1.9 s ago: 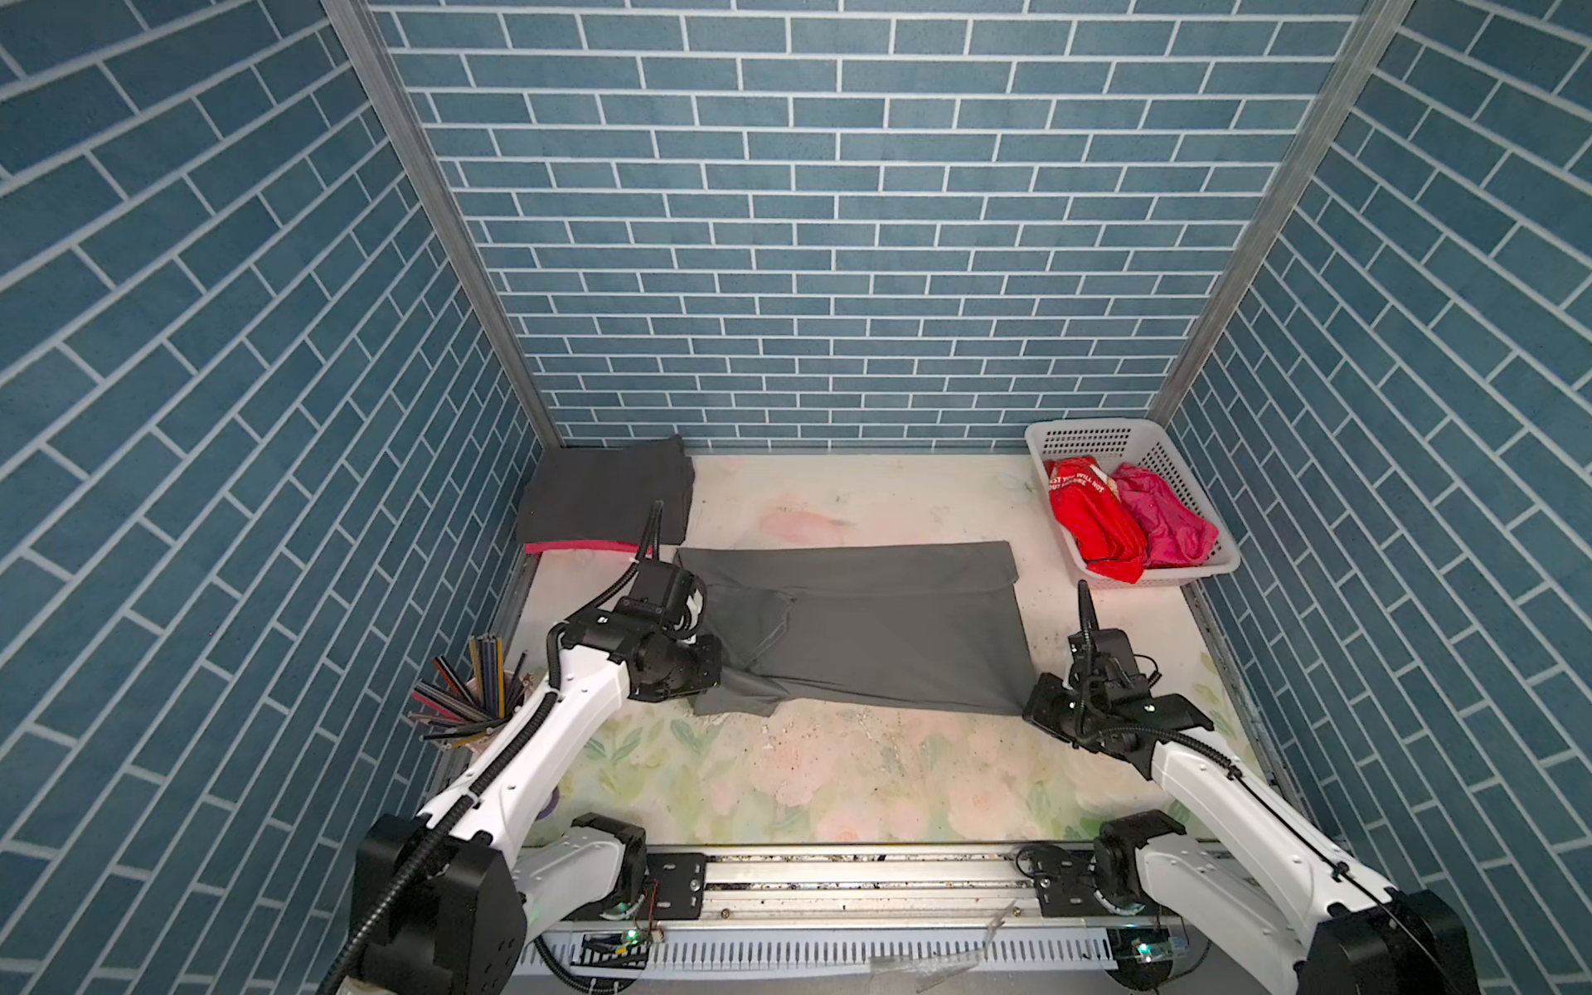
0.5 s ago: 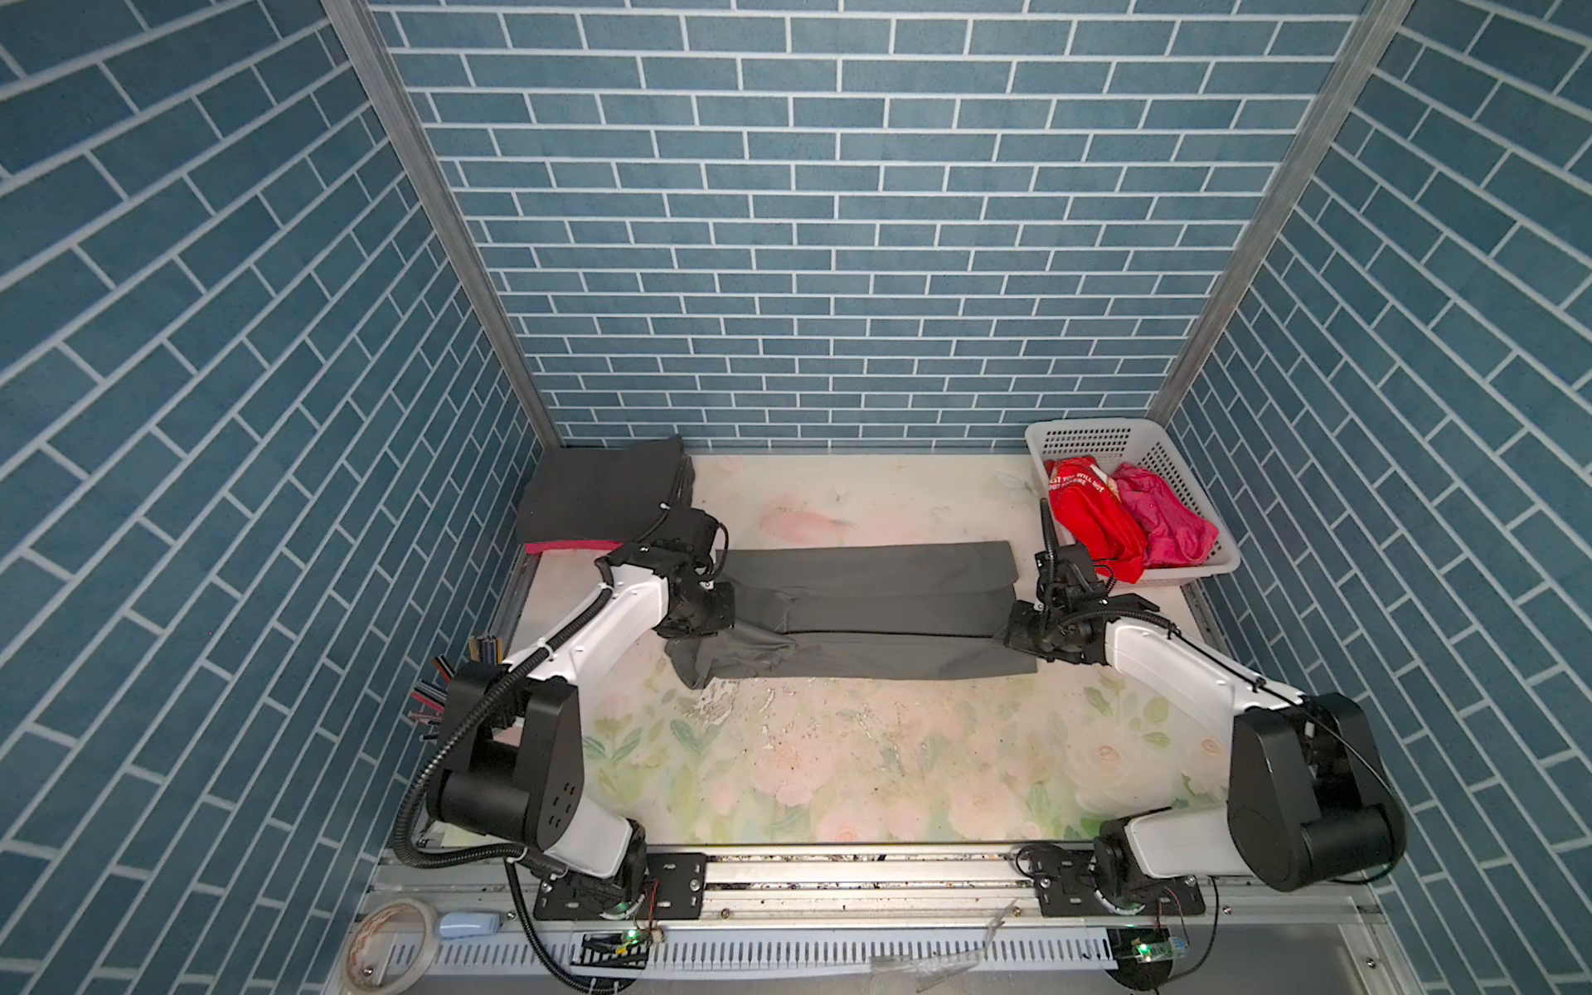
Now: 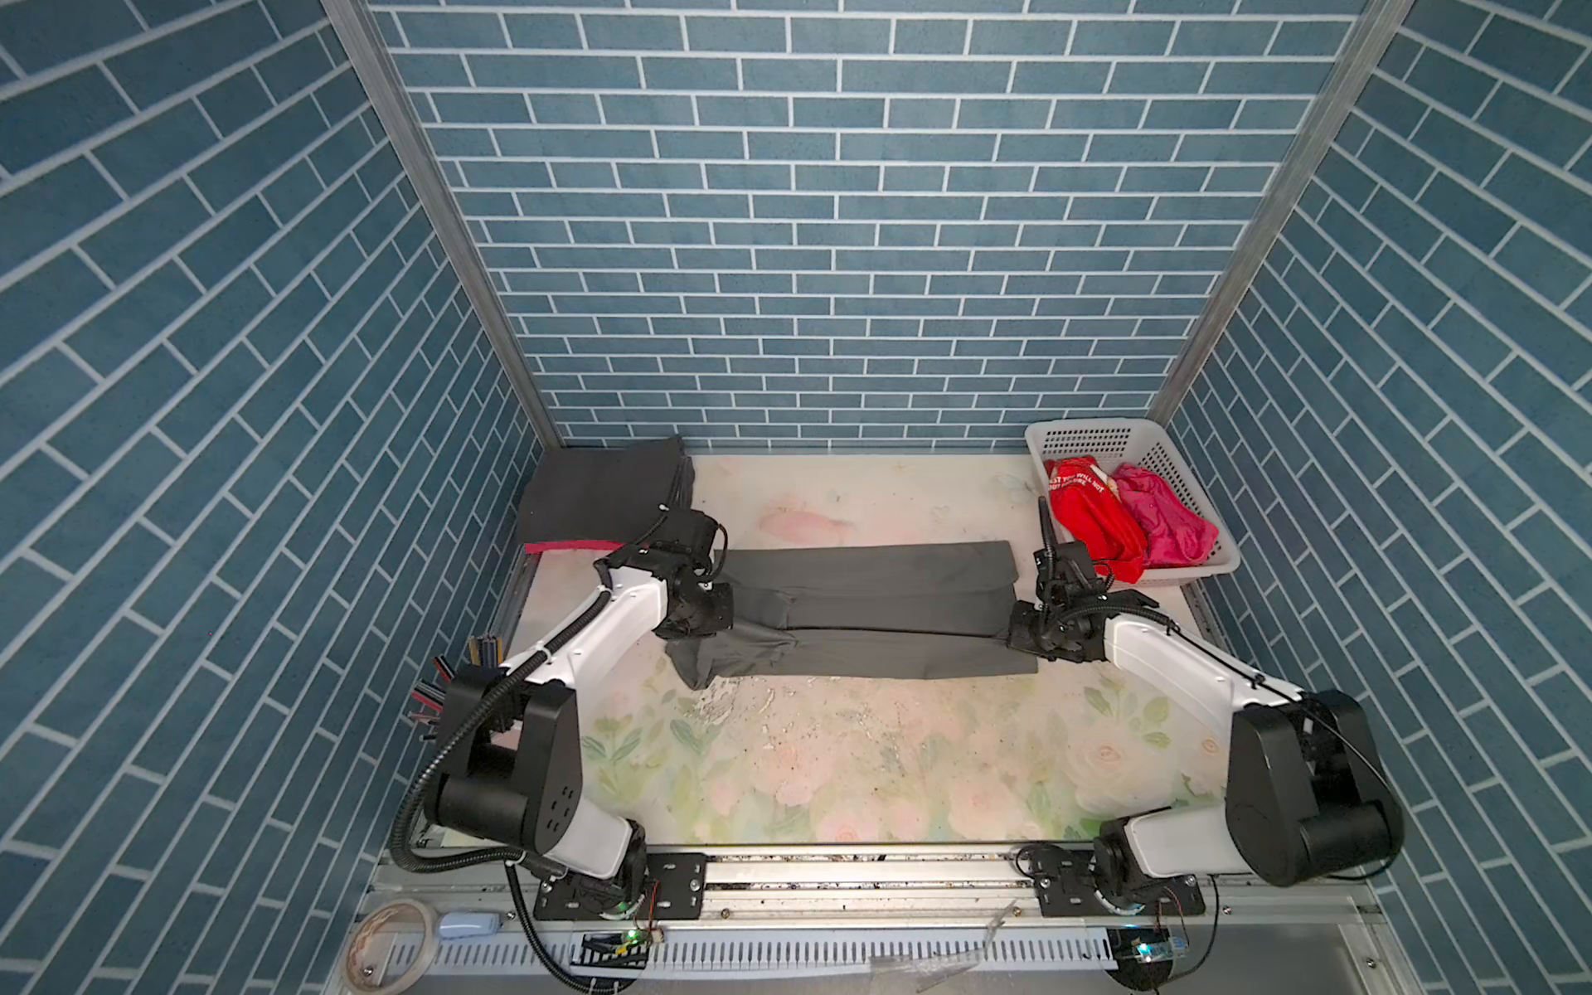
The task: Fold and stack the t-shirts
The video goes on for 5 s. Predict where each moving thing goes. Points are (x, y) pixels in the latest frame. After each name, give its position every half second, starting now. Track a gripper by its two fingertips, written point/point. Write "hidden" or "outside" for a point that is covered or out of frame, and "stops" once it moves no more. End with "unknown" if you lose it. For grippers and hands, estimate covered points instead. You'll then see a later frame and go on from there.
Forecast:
robot's left gripper: (716, 626)/(717, 625) (714, 623)/(715, 622) (717, 612)/(718, 612) (683, 604)/(734, 601) (668, 627)/(720, 613) (676, 670)/(714, 654) (687, 667)/(687, 667) (676, 656)/(679, 655) (652, 642)/(698, 634) (725, 634)/(757, 604) (693, 655)/(716, 618)
robot's right gripper: (1022, 637)/(1022, 637) (1004, 616)/(1007, 616) (1007, 608)/(1010, 609) (994, 599)/(1031, 607) (1003, 650)/(1052, 664) (1016, 649)/(1041, 659) (1028, 648)/(1029, 648) (1045, 642)/(1046, 642) (1030, 623)/(1069, 642) (868, 610)/(911, 620) (768, 633)/(806, 648)

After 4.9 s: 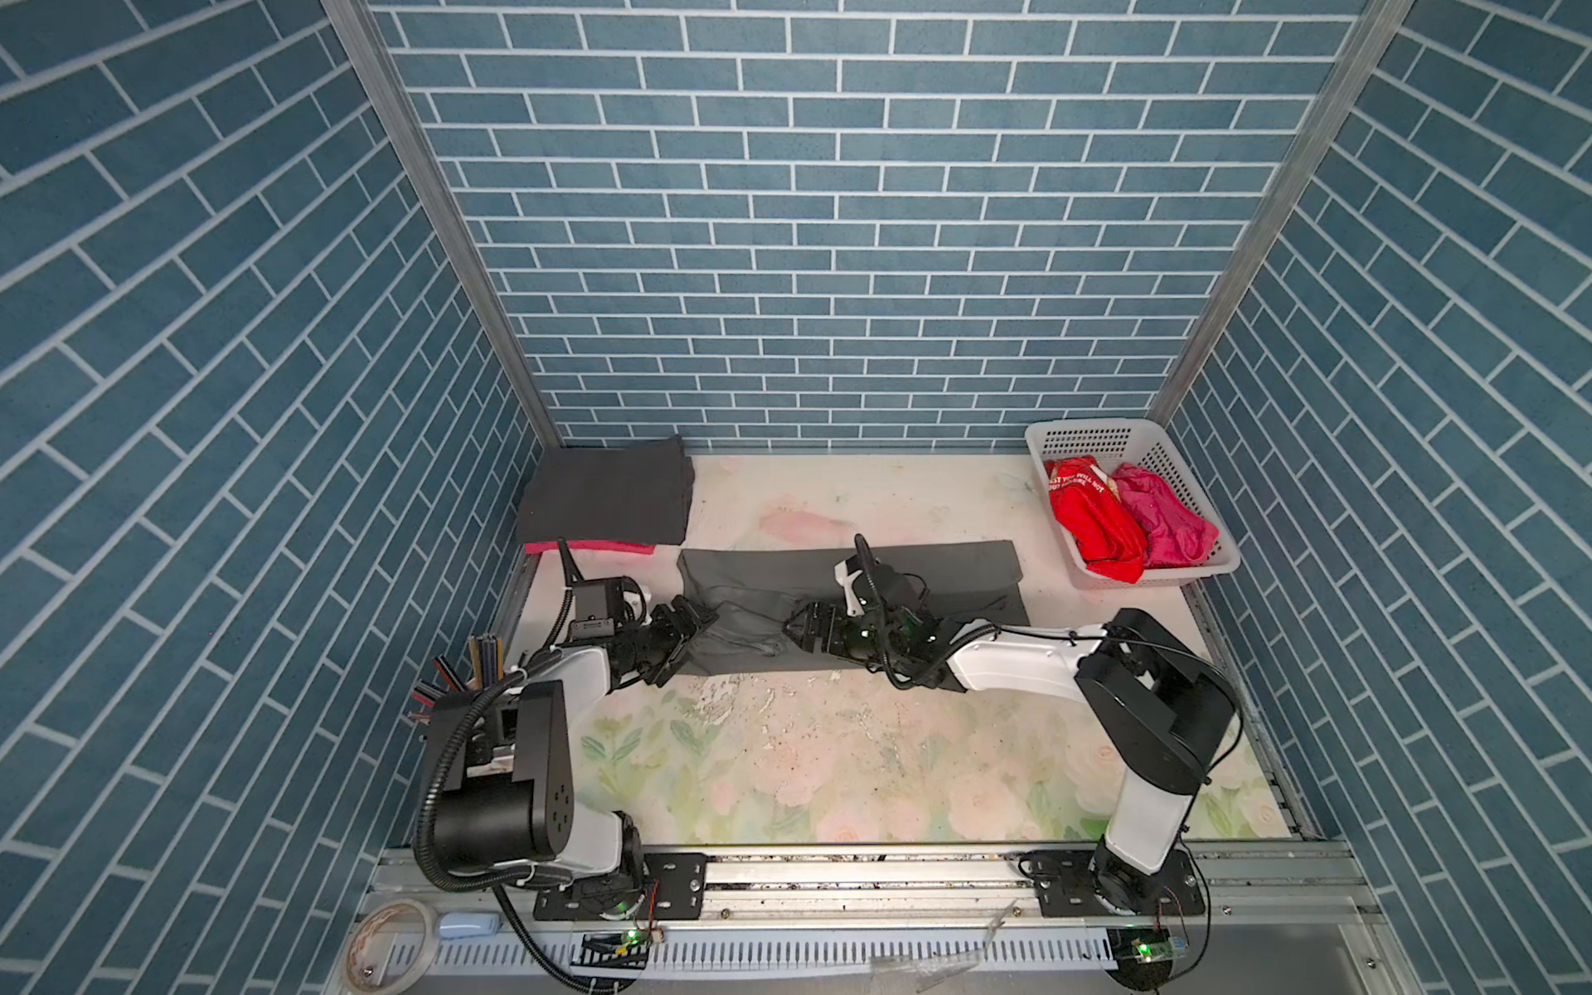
robot's left gripper: (693, 652)/(717, 616) (691, 653)/(713, 617) (691, 653)/(712, 617) (691, 653)/(712, 617) (691, 652)/(709, 615) (691, 653)/(707, 615) (691, 653)/(706, 615) (691, 653)/(706, 615) (690, 653)/(705, 615) (689, 653)/(704, 615) (663, 612)/(693, 578)
robot's right gripper: (784, 627)/(822, 641) (745, 646)/(782, 665) (739, 626)/(773, 648) (788, 533)/(813, 563) (731, 616)/(761, 639) (712, 613)/(740, 638) (728, 569)/(752, 598) (773, 535)/(800, 560) (728, 601)/(756, 623) (784, 553)/(808, 577) (822, 520)/(860, 522)

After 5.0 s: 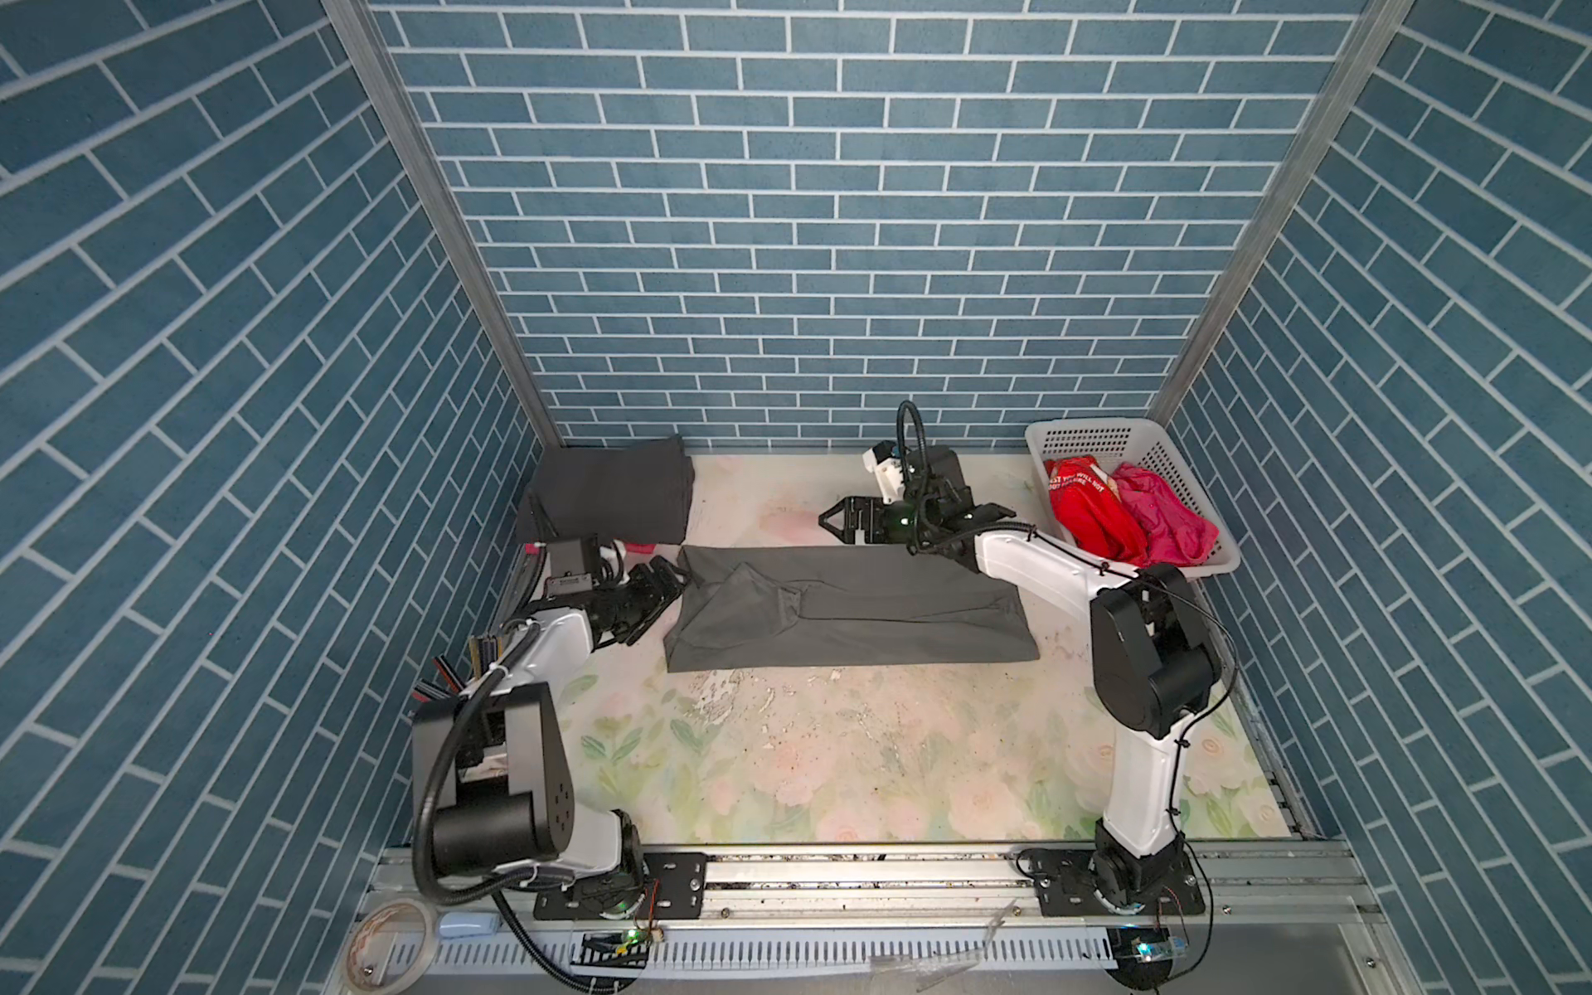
dark gray t-shirt: (851, 604) (851, 604) (854, 602) (885, 581) (921, 550) (923, 550) (923, 550) (923, 550) (870, 569) (835, 586) (840, 584)
robot's left gripper: (663, 612)/(693, 578) (681, 629)/(722, 601) (706, 657)/(749, 634) (730, 651)/(773, 629) (842, 603)/(878, 576) (869, 592)/(899, 569) (895, 593)/(919, 582) (911, 591)/(913, 591) (832, 619)/(833, 619) (758, 620)/(759, 620) (738, 618)/(778, 605)
robot's right gripper: (822, 520)/(860, 522) (852, 554)/(881, 532) (849, 558)/(862, 542) (882, 524)/(882, 524) (955, 513)/(955, 513) (937, 508)/(966, 511) (968, 497)/(1005, 504) (981, 504)/(1018, 513) (971, 535)/(1010, 543) (890, 579)/(929, 578) (859, 540)/(886, 541)

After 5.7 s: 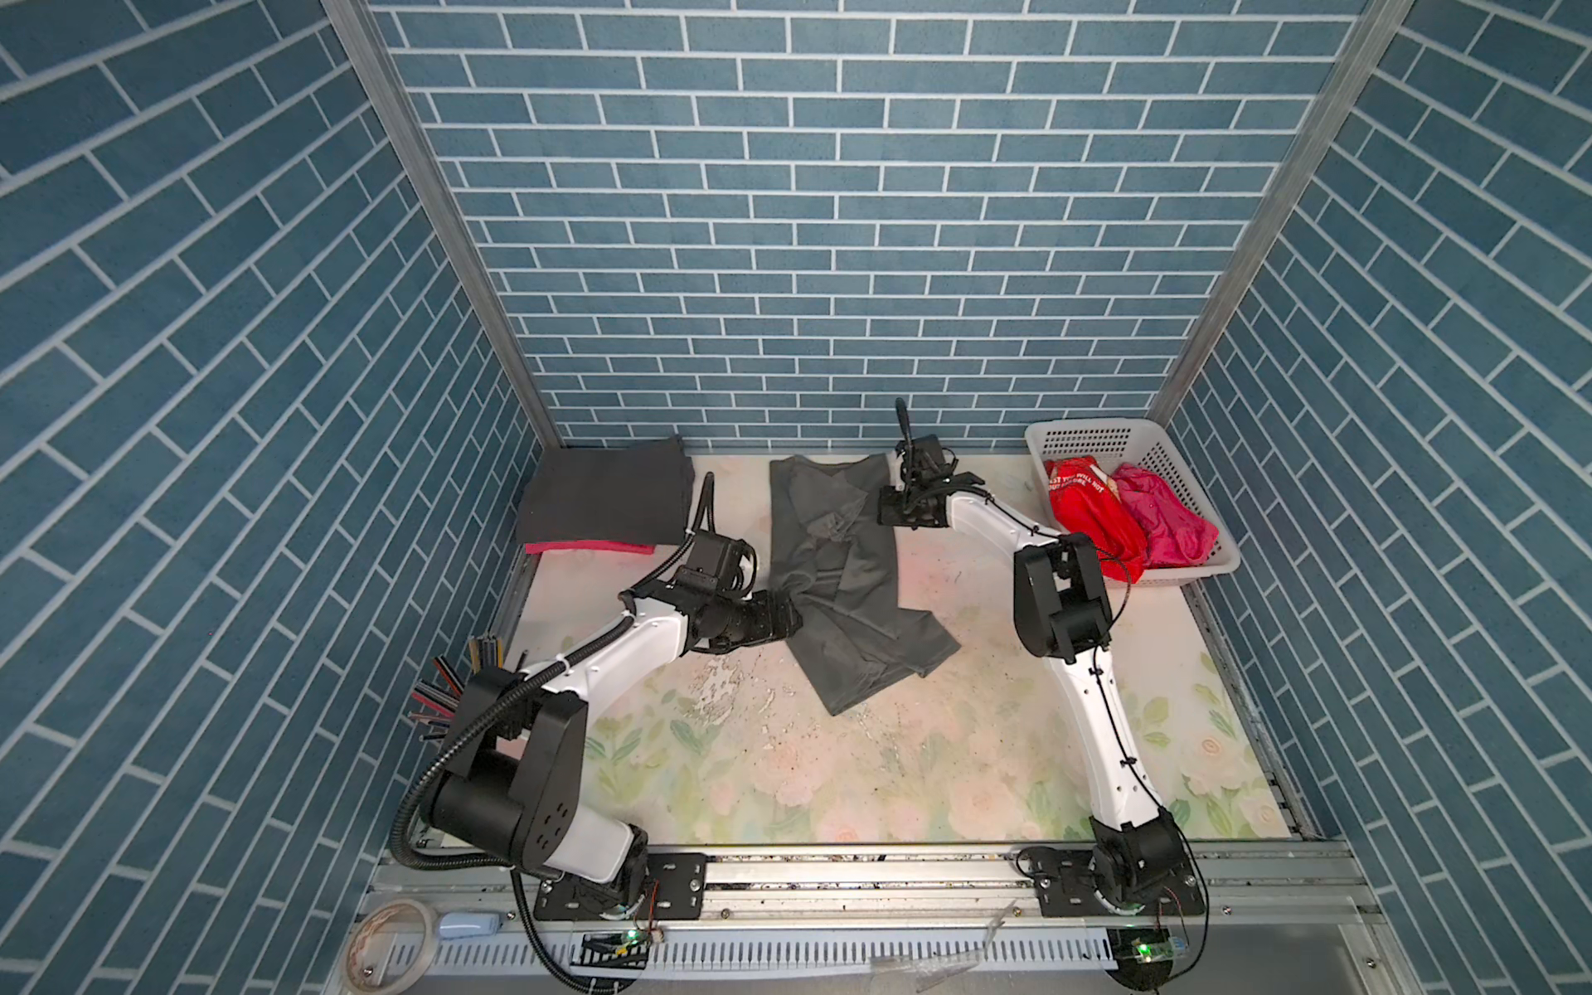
dark gray t-shirt: (848, 580) (883, 564) (888, 562) (888, 565) (884, 588) (883, 598) (883, 607) (882, 590) (881, 569) (883, 555) (881, 544)
robot's left gripper: (760, 634)/(803, 622) (787, 667)/(833, 661) (793, 652)/(839, 650) (829, 659)/(832, 659) (816, 697)/(816, 697) (826, 714)/(827, 714) (821, 720)/(821, 721) (826, 696)/(827, 696) (821, 617)/(822, 617) (826, 563)/(827, 563) (829, 543)/(830, 543)
robot's right gripper: (885, 510)/(885, 510) (940, 493)/(975, 498) (952, 567)/(998, 573) (955, 648)/(995, 655) (934, 692)/(967, 698) (943, 727)/(972, 736) (938, 741)/(939, 741) (935, 702)/(935, 702) (941, 621)/(942, 621) (935, 569)/(935, 569) (936, 554)/(936, 555)

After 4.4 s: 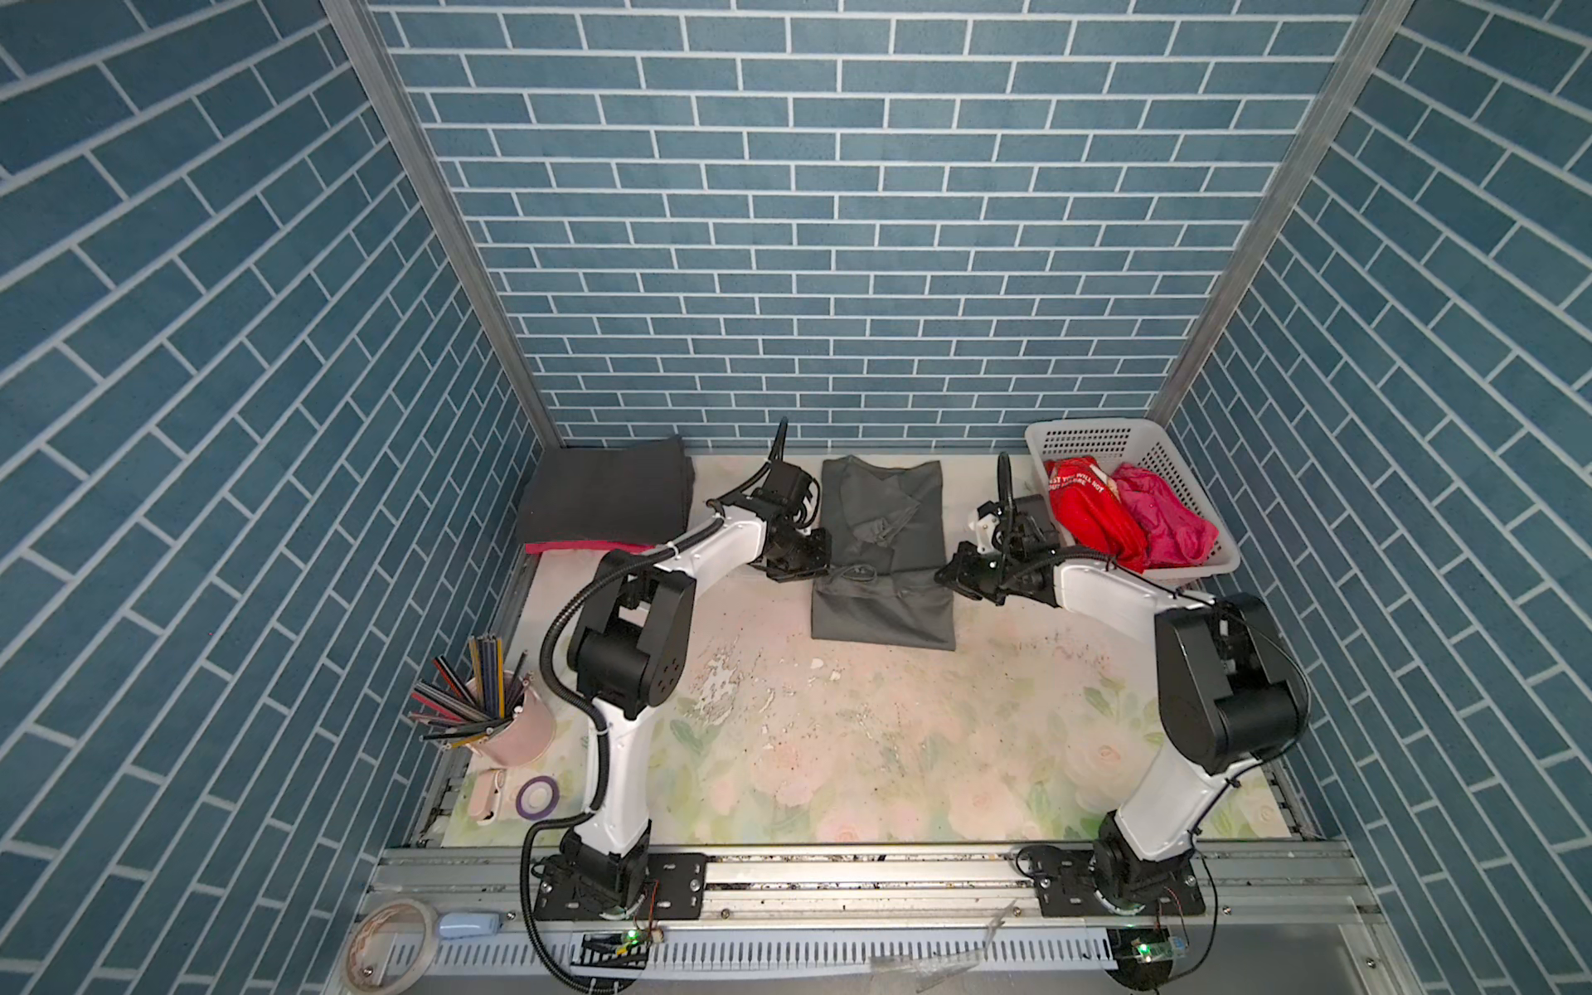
robot's left gripper: (827, 570)/(827, 570) (829, 547)/(830, 547) (827, 537)/(828, 537) (810, 541)/(835, 535) (805, 521)/(839, 501) (838, 580)/(859, 554) (837, 602)/(858, 577) stops
robot's right gripper: (936, 577)/(936, 577) (936, 559)/(936, 559) (932, 539)/(932, 539) (926, 537)/(937, 546) (928, 502)/(955, 522) (881, 559)/(906, 580) (879, 533)/(902, 555) (904, 459)/(925, 484) (862, 525)/(882, 550) (849, 523)/(866, 549) (880, 459)/(894, 486)

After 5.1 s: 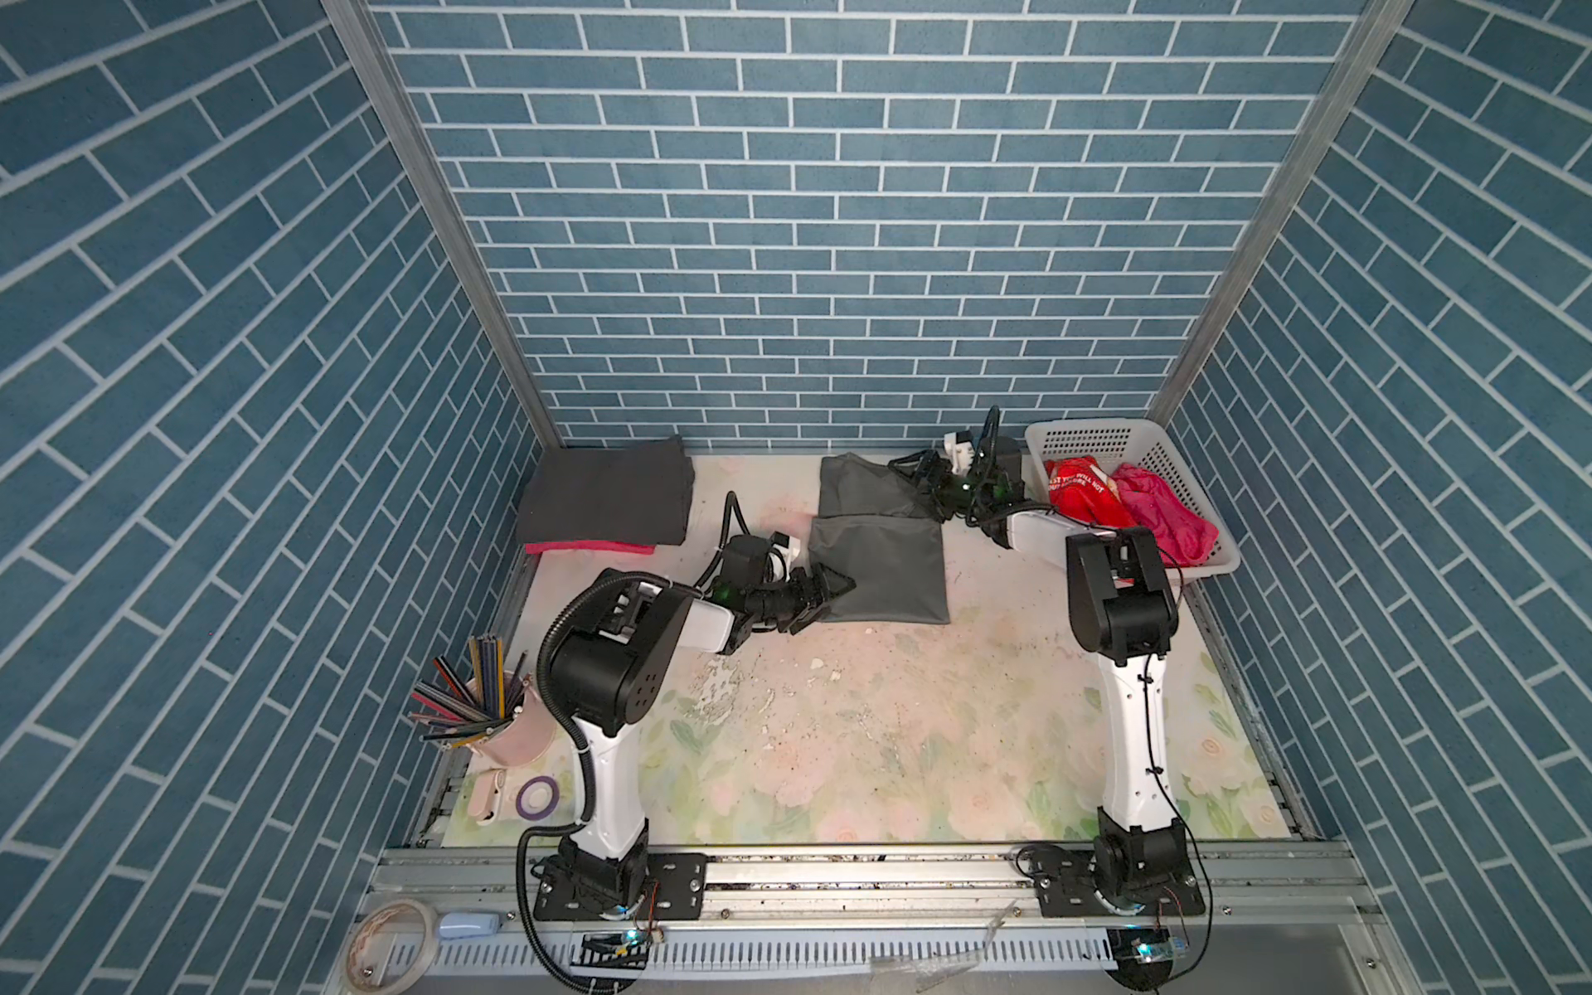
dark gray t-shirt: (878, 540) (878, 540) (878, 540) (878, 540) (879, 542) (882, 552) (886, 582) (886, 580) (886, 569) (885, 558) (883, 550)
robot's left gripper: (830, 608)/(854, 585) (788, 560)/(830, 544) (782, 609)/(820, 592) (798, 632)/(833, 626) (807, 618)/(818, 617) (820, 619)/(820, 619) (808, 636)/(808, 636) (815, 566)/(815, 566) (811, 533)/(812, 533) (817, 516)/(818, 516) (817, 504)/(818, 504)
robot's right gripper: (887, 465)/(903, 492) (922, 533)/(954, 555) (931, 606)/(958, 613) (935, 631)/(957, 637) (931, 620)/(941, 623) (949, 627)/(949, 628) (969, 649)/(969, 649) (972, 595)/(972, 595) (964, 536)/(964, 536) (953, 518)/(953, 518) (949, 508)/(949, 508)

